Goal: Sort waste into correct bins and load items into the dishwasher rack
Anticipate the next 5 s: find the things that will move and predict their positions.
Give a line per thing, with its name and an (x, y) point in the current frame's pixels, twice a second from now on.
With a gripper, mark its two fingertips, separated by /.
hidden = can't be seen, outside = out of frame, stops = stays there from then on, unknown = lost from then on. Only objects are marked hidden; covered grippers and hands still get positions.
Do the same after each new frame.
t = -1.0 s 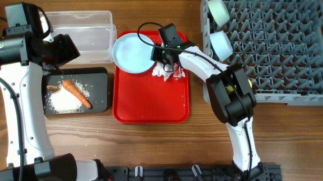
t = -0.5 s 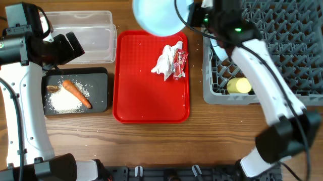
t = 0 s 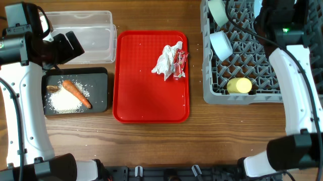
light blue plate: (265, 7) hidden (251, 39) stops
crumpled white napkin: (167, 61) (167, 61) (167, 61) (167, 61) (169, 62) (170, 63) (142, 58) (107, 52) (85, 48) stops
red wrapper: (180, 64) (180, 64) (180, 64) (180, 64) (180, 64) (177, 63) (148, 56) (113, 48) (91, 43) stops
robot's left gripper: (54, 62)/(80, 48) (53, 59)/(80, 46) (58, 56)/(84, 42) (152, 50)/(175, 53) (167, 61)/(187, 69) (166, 58)/(183, 64) (163, 55)/(163, 55) (85, 26)/(88, 25) (67, 31)/(91, 24) (64, 11)/(94, 4) (64, 11)/(94, 4)
robot's right gripper: (301, 2)/(301, 2) (275, 13)/(275, 13) (251, 12)/(280, 7) (264, 14)/(299, 20) (256, 21)/(290, 28) (253, 22)/(287, 28) (253, 26)/(286, 32) (249, 26)/(282, 31) (249, 26)/(282, 31) (227, 27)/(258, 25) (236, 21)/(270, 18)

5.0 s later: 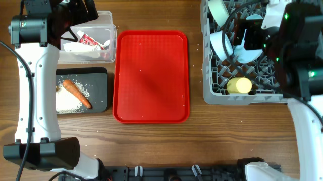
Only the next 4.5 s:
robot's left gripper: (64, 11)/(94, 4) (65, 11)/(94, 4) (65, 11)/(94, 4) (65, 11)/(94, 4) (77, 10)/(107, 5) (110, 4)/(140, 5) (67, 18)/(101, 20) (75, 90)/(103, 89) (75, 97)/(103, 95) (75, 97)/(103, 95)
robot's right gripper: (236, 21)/(270, 18) (231, 86)/(260, 82) (222, 96)/(249, 89) stops

